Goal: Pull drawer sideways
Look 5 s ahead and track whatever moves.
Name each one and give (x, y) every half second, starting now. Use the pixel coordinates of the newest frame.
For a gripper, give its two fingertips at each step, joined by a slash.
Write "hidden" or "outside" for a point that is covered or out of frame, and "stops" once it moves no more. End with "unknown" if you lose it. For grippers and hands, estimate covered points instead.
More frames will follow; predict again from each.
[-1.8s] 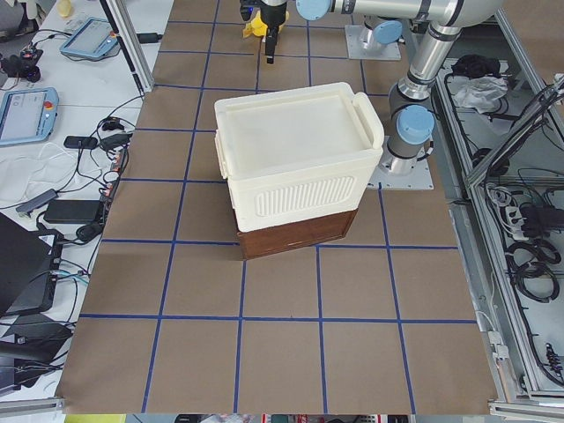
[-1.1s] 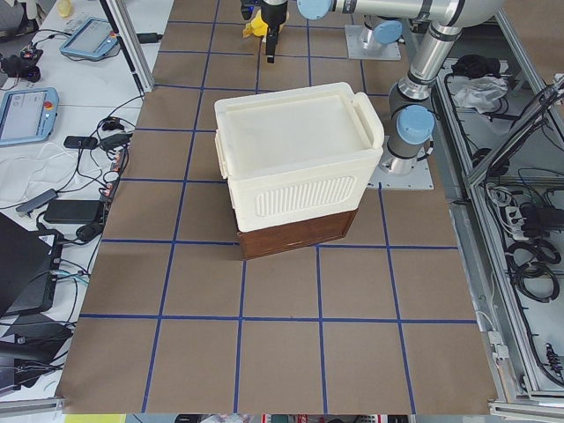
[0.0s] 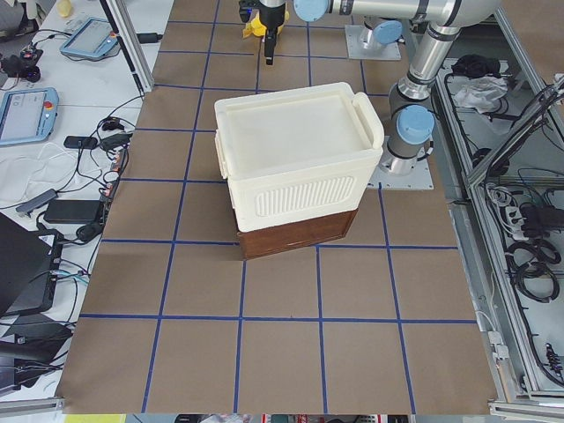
black gripper: (269, 64)/(267, 56) (272, 73)/(273, 63) (275, 84)/(279, 74) (277, 99)/(284, 92) (274, 117)/(285, 113) (270, 128)/(284, 125) (269, 137)/(286, 134) (269, 143)/(287, 141) (269, 149)/(287, 146) (270, 153)/(287, 151) (272, 153)/(285, 152)

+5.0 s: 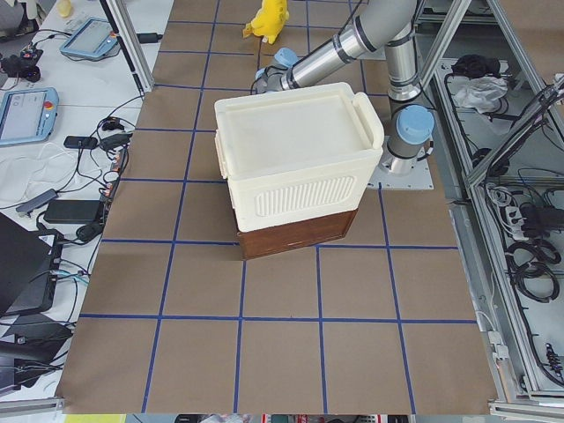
black gripper: (272, 153)/(285, 152) (274, 153)/(283, 151) (275, 152)/(282, 151) (276, 151)/(281, 150) (276, 150)/(281, 149) (276, 148)/(281, 147) (275, 145)/(280, 144) (274, 142)/(280, 141) (274, 139)/(279, 138) (273, 136)/(279, 135) (272, 134)/(280, 133)

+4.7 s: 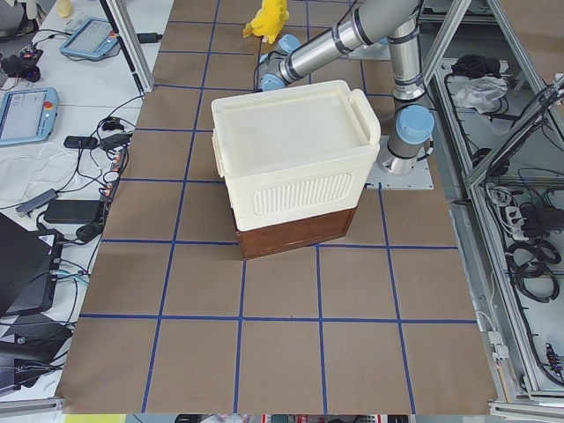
black gripper: (273, 135)/(279, 134) (271, 133)/(281, 132) (269, 131)/(283, 130) (268, 130)/(285, 128) (267, 132)/(284, 130) (267, 134)/(283, 132) (266, 135)/(283, 133) (266, 132)/(282, 131) (265, 130)/(282, 128) (267, 126)/(283, 124) (268, 122)/(283, 119)

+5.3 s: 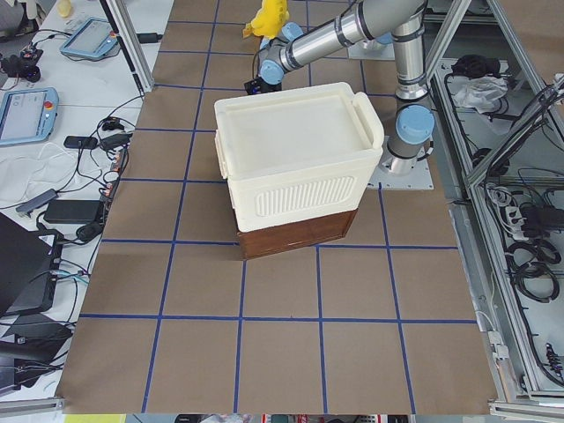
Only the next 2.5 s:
black gripper: (269, 120)/(284, 117) (270, 101)/(278, 96) (272, 82)/(273, 74) (272, 70)/(271, 61) (273, 64)/(273, 55) (273, 59)/(274, 50)

